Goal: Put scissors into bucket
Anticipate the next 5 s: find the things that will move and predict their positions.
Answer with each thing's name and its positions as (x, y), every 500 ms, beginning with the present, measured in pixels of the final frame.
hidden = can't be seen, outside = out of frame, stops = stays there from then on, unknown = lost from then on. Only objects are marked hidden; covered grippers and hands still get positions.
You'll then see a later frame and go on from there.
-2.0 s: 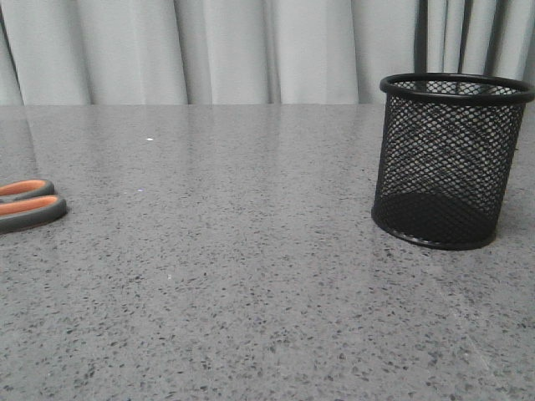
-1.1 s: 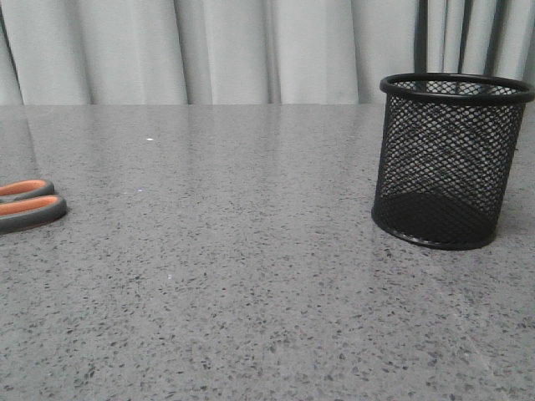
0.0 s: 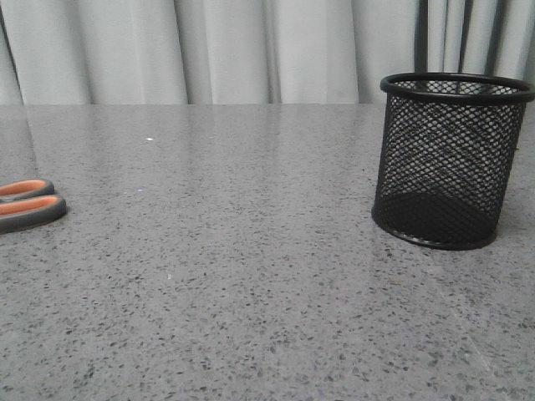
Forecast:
grey and orange scissors: (25, 206) (25, 206) (25, 206) (25, 206) (25, 206) (25, 206) (25, 206) (25, 206) (25, 207) (40, 206) (60, 43)

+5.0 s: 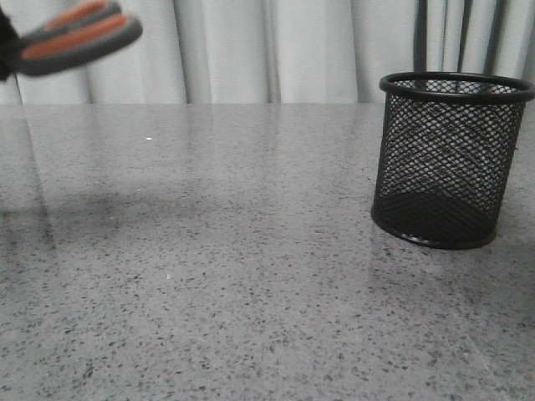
grey and orange scissors: (60, 43) hidden hidden hidden hidden hidden hidden hidden (487, 60) (479, 91) (475, 110)

